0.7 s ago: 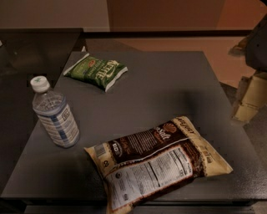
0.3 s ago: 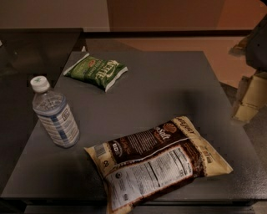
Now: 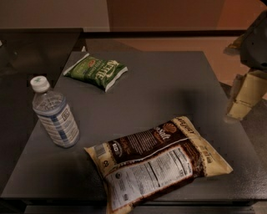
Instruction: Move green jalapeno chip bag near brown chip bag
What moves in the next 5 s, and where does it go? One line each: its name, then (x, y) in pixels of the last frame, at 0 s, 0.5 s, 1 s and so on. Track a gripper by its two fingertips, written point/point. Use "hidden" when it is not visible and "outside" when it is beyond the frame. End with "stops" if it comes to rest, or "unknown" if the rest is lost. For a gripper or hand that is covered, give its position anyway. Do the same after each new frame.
green jalapeno chip bag: (96, 72) (96, 72) (96, 72) (96, 72) (96, 72) (96, 72) (96, 72) (96, 72) (95, 72) (93, 71) (98, 67)
robot gripper: (229, 120)/(227, 51) (209, 113)/(209, 51) (184, 104)/(190, 50) (159, 95)/(170, 49) (139, 88)/(152, 48) (122, 84)/(136, 48) (107, 84)/(121, 50) (99, 86)/(113, 53) (96, 88)/(108, 56) (95, 86)/(105, 63) (102, 78)/(108, 65)

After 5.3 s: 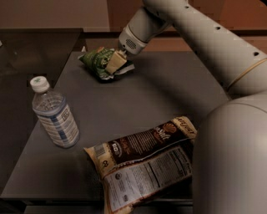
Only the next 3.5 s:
green jalapeno chip bag: (105, 63) (118, 61) (135, 65) (146, 74) (150, 84) (146, 95) (144, 103) (143, 106)
robot gripper: (108, 72)/(113, 62) (124, 70)/(129, 60) (144, 74)/(148, 64) (160, 83)/(163, 70) (169, 92)/(171, 78) (167, 103)/(168, 88) (164, 109)/(162, 91) (163, 111)/(158, 90)

